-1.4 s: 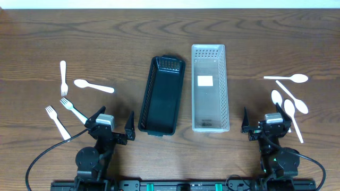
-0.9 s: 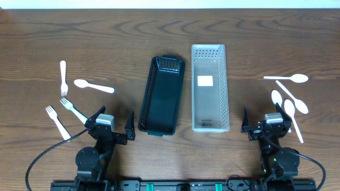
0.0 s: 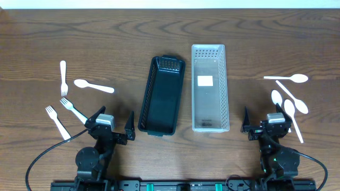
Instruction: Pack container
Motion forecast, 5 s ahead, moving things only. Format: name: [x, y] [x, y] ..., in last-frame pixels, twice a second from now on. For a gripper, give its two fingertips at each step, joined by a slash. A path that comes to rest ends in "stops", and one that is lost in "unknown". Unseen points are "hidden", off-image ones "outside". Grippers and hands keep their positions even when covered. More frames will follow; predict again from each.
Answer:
black plastic basket: [162, 95] [162, 95] [162, 95] [162, 95] [165, 96] [167, 97] stops
robot's left gripper: [105, 107]/[132, 112] [93, 95]/[121, 94] [99, 70]/[126, 67] [120, 87]/[122, 87] [139, 97]/[139, 97] [149, 103]/[150, 103] [140, 100]/[143, 100] [92, 78]/[110, 73] [84, 82]/[104, 76] stops
robot's right gripper: [246, 107]/[276, 105] [261, 89]/[294, 90] [248, 57]/[277, 55] [252, 75]/[252, 75] [242, 85]/[242, 85] [224, 88]/[224, 88] [225, 88]/[230, 87] [237, 75]/[263, 77] [300, 68]/[322, 87] [306, 53]/[315, 78] [303, 45]/[307, 73]

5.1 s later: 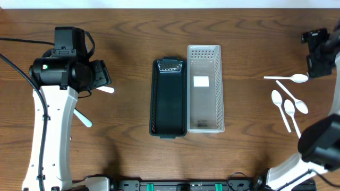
white plastic spoon: [287, 78] [287, 78] [287, 78] [287, 78] [287, 78] [287, 77] [262, 51] [233, 63] [208, 83] [203, 90] [199, 94]
robot's right gripper: [303, 42]/[308, 70] [283, 61]/[291, 83] [284, 63]/[295, 84] [279, 68]/[291, 86] [282, 73]/[288, 81] [285, 78]/[285, 78] [263, 55]/[263, 55] [213, 49]/[214, 49] [205, 90]/[206, 90] [210, 72]/[214, 73] [272, 49]/[304, 56]

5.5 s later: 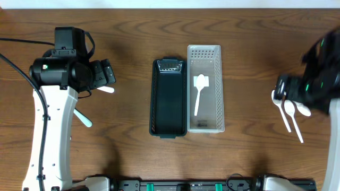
white plastic spoon: [281, 110] [281, 110] [281, 110] [281, 110] [281, 110] [282, 110] [270, 99] [258, 87] [224, 46] [208, 84] [209, 94]
robot's right gripper: [273, 96]/[307, 104] [264, 104]/[296, 111] [256, 99]/[282, 99] [257, 107]/[281, 104] [259, 107]/[283, 105] [259, 110]/[282, 109] [267, 108]/[273, 108] [264, 103]/[265, 103] [220, 46]/[221, 46] [205, 87]/[208, 87] [208, 63]/[223, 62]

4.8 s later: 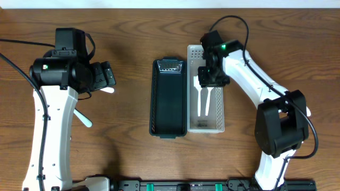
white plastic spoon: hidden hidden hidden [293, 120] [293, 120] [293, 120] [283, 102] [265, 71] [238, 75] [210, 88] [204, 93]
robot's right gripper: [202, 84]/[212, 84] [263, 50]/[285, 51] [284, 104]/[319, 114] [284, 106]/[316, 114] [286, 110]/[312, 116] [280, 117]/[298, 121] [287, 116]/[290, 117] [264, 78]/[265, 79] [215, 48]/[215, 48] [203, 84]/[205, 85] [216, 38]/[236, 43]

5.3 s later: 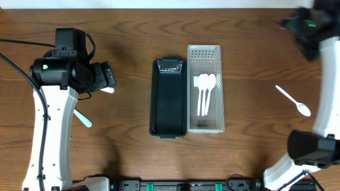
white plastic spoon: [294, 101] [294, 101] [294, 101] [294, 101] [282, 94] [270, 86] [215, 57] [199, 94] stops
robot's left gripper: [80, 87]/[109, 78] [80, 86]/[109, 78] [80, 87]/[109, 78] [80, 88]/[109, 80] [80, 89]/[109, 80] [80, 89]/[109, 80] [80, 90]/[109, 82] [80, 91]/[109, 82] [75, 83]/[105, 74] [54, 81]/[66, 53] [86, 91]/[91, 70]
robot's right gripper: [296, 28]/[310, 54] [310, 63]/[304, 87] [299, 89]/[292, 107] [295, 97]/[289, 111] [291, 106]/[291, 106] [268, 84]/[268, 85] [213, 58]/[214, 59] [200, 90]/[206, 90] [194, 40]/[221, 40] [270, 21]/[299, 32] [273, 29]/[301, 41]

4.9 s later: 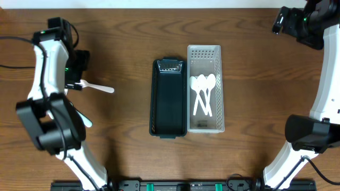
wide-handled white spoon: [93, 86] [93, 86] [94, 86] [95, 85] [98, 82] [113, 65] [162, 70] [165, 90] [165, 97] stops
robot's left gripper: [81, 90]/[87, 68] [94, 95]/[100, 75] [94, 91]/[100, 76] [96, 88]/[97, 83] [96, 87]/[97, 86] [109, 67]/[111, 66] [163, 68]/[165, 68] [166, 92]/[168, 92] [152, 80]/[165, 83] [49, 56]/[83, 49] [30, 72]/[57, 62]
robot's right gripper: [273, 28]/[301, 40] [272, 30]/[301, 42] [272, 30]/[301, 42] [272, 31]/[301, 43] [273, 33]/[302, 44] [274, 31]/[303, 43] [273, 32]/[303, 42] [273, 34]/[303, 44] [273, 34]/[303, 44] [273, 36]/[303, 46] [272, 41]/[302, 51]

